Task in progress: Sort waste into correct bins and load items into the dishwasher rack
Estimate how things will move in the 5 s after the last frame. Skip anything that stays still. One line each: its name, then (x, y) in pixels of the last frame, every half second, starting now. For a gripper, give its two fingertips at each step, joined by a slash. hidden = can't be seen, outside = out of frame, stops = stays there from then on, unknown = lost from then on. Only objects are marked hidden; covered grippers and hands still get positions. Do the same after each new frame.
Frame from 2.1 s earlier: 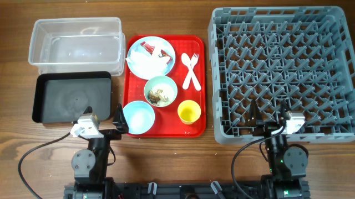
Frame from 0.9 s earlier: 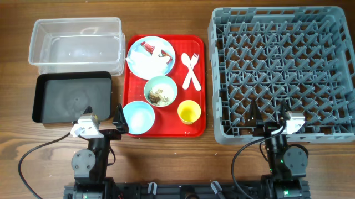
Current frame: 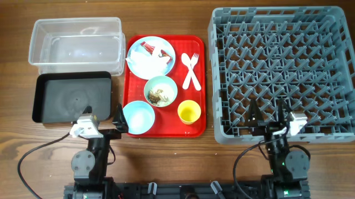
crumpled white napkin: (147, 61) (147, 61) (147, 61) (148, 61) (144, 55) hidden (82, 48) stops
red wrapper: (156, 52) (156, 52) (156, 52) (155, 53) (153, 55) (153, 55) (153, 56) (155, 56) (155, 59) (139, 57) (102, 41)
robot's left gripper: (91, 106)/(119, 104) (82, 84)/(113, 83) (125, 40)/(152, 37) (144, 68)/(161, 63) (144, 39)/(144, 39) (82, 40)/(107, 31) (157, 58)/(175, 47) (156, 57)/(163, 52) (145, 58)/(161, 48) (152, 58)/(152, 58) (95, 35)/(98, 32)
robot's right gripper: (253, 99)/(279, 98) (256, 68)/(291, 63) (248, 59)/(280, 56) (243, 62)/(272, 63) (241, 62)/(269, 64) (241, 63)/(269, 65) (240, 66)/(268, 68) (240, 67)/(268, 69) (240, 66)/(268, 69) stops

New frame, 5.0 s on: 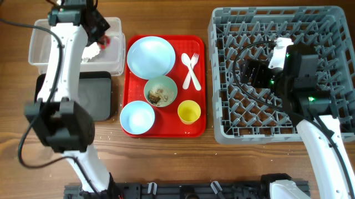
red wrapper: (102, 41) (105, 50) stops
green bowl: (160, 91) (160, 91) (160, 92) (144, 89) (108, 82) (80, 81) (87, 78) (106, 80) hidden (154, 90) (154, 90)
rice and food scraps: (160, 95) (160, 95) (160, 96) (144, 93) (106, 83) (75, 101) (79, 99) stops
yellow cup: (189, 112) (189, 112) (189, 112) (189, 112) (189, 112) (189, 112) (189, 112) (189, 112) (189, 112) (189, 112) (188, 99)
robot's left gripper: (95, 35)/(98, 32) (116, 49)/(134, 43) (173, 85)/(182, 83) (174, 88)/(174, 88) (119, 70)/(119, 70) (77, 73)/(77, 73) (71, 70)/(71, 70) (125, 72)/(125, 72) (161, 91)/(170, 92) (173, 98)/(188, 100) (178, 107)/(180, 107)

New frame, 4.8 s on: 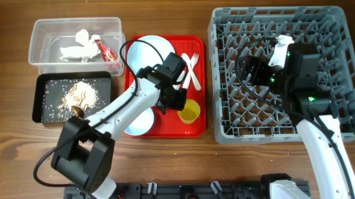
green bowl: (154, 90) (154, 90) (154, 90) (154, 90) (154, 90) (154, 90) (154, 90) (160, 85) (166, 79) (245, 26) (239, 29)
yellow cup: (189, 112) (186, 80) (186, 65) (190, 61) (214, 69) (235, 110) (237, 120) stops
robot's left gripper: (175, 104)/(183, 106) (184, 93)/(184, 93) (171, 66)/(171, 66) (176, 67)/(176, 67) (164, 66)/(172, 62) (136, 63)/(151, 58) (119, 53)/(139, 47) (76, 60)/(104, 51) stops
robot's right gripper: (239, 60)/(265, 64) (230, 60)/(254, 62) (203, 66)/(206, 55) (186, 72)/(187, 64) (213, 73)/(224, 74) (232, 116)/(251, 119) (217, 73)/(240, 77) (166, 88)/(177, 88) (214, 45)/(214, 46) (254, 10)/(254, 10) (243, 20)/(244, 19)

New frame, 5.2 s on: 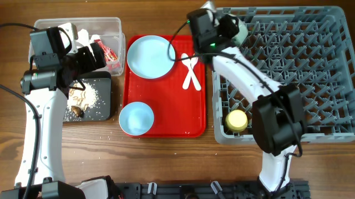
green bowl: (234, 31) (230, 43) stops
light blue bowl: (136, 118) (136, 118) hidden hidden hidden hidden (232, 88) stops
light blue plate: (151, 57) (151, 57) (151, 57) (151, 57) (151, 57) (151, 57) (151, 57) (153, 56) (170, 52) (221, 48) (261, 45)
robot's right gripper: (226, 26)/(236, 19) (141, 80)/(156, 70) (153, 113)/(159, 112) (269, 37)/(269, 37) (262, 59)/(263, 59) (220, 80)/(235, 67) (146, 52)/(168, 42) (167, 72)/(170, 73) (196, 29)/(196, 30) (291, 26)/(291, 26) (237, 21)/(270, 14)

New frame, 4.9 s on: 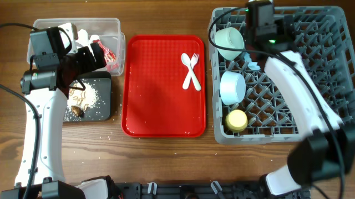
white plastic spoon: (191, 71) (191, 71) (191, 71) (192, 71) hidden hidden (250, 61) (251, 66) (257, 87) (258, 94) (257, 95)
robot's right gripper: (255, 29)/(287, 22) (178, 47)/(203, 43) (179, 74)/(199, 69) (192, 71)/(192, 70) (191, 58)/(192, 58) (230, 50)/(231, 50) (247, 55)/(248, 55) (249, 59)/(250, 59) (254, 81)/(255, 81) (243, 66)/(262, 65) (195, 43)/(211, 38)

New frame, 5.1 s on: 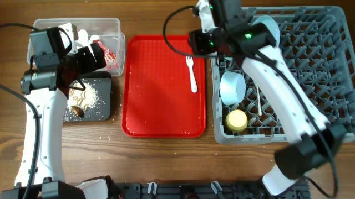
white plastic fork: (191, 74) (191, 74) (191, 74) (196, 72) (200, 71) (243, 81) (259, 107) (254, 115) stops
robot's right gripper: (189, 41)/(204, 36) (184, 51)/(197, 47) (184, 60)/(194, 56) (191, 57)/(191, 57) (190, 61)/(190, 61) (261, 56)/(261, 56) (252, 68)/(265, 69) (249, 56)/(281, 61) (258, 39)/(293, 41) (246, 99)/(275, 95) (244, 104)/(272, 99)

